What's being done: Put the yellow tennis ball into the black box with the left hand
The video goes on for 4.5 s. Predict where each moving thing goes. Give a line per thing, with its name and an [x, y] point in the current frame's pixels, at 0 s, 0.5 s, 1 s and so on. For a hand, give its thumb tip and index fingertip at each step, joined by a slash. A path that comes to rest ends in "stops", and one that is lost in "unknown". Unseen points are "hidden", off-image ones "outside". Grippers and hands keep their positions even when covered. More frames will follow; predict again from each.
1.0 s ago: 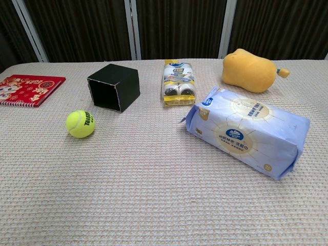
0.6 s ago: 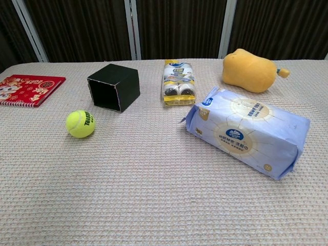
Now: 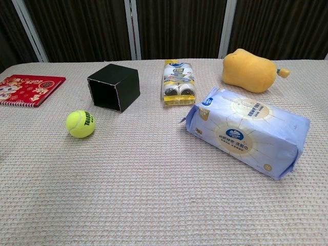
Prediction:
yellow tennis ball: [80, 124] [80, 124] [80, 124] [85, 120] [92, 113] [100, 105] [107, 94] [115, 89] stops
left robot hand: outside [27, 144]/[30, 142] [49, 145]/[52, 143] [62, 142]/[69, 139] [73, 135]/[83, 130] [84, 122]/[94, 116] [92, 115]/[104, 104] [95, 116]/[112, 94] [85, 131]/[107, 95] outside

